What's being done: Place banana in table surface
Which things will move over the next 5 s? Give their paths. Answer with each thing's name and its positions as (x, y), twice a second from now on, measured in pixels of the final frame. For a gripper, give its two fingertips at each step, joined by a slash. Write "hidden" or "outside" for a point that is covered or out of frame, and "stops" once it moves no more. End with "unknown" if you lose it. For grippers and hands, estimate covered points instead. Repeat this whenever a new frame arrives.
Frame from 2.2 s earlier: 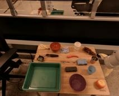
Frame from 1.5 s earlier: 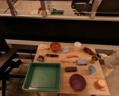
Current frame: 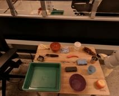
robot's right gripper: (104, 73)/(99, 55) (104, 73)/(99, 55) (104, 73)/(99, 55) (104, 73)/(99, 55) (104, 73)/(99, 55) (104, 73)/(99, 55) (104, 73)/(99, 55) (102, 73)/(97, 58) (99, 74)/(94, 62) (98, 76)/(92, 62) (96, 78)/(90, 64)

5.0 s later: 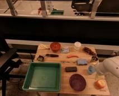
robot's right gripper: (96, 78)/(90, 64) (94, 78)/(88, 64) (91, 74)/(85, 61) (82, 70)/(77, 57) (74, 67)/(68, 55) (66, 63)/(62, 55) (70, 63)/(64, 53) (64, 62)/(59, 52) (58, 58)/(52, 48) (55, 56)/(49, 47) (52, 56)/(46, 47)

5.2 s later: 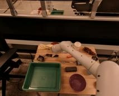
robot's right gripper: (52, 55)/(45, 46) (50, 53)/(44, 45) (49, 53)/(43, 44) (48, 52)/(42, 43) (47, 52)/(40, 43) (45, 51)/(38, 43) (43, 51)/(36, 43) (43, 51)/(36, 43) (44, 51)/(37, 43) stops

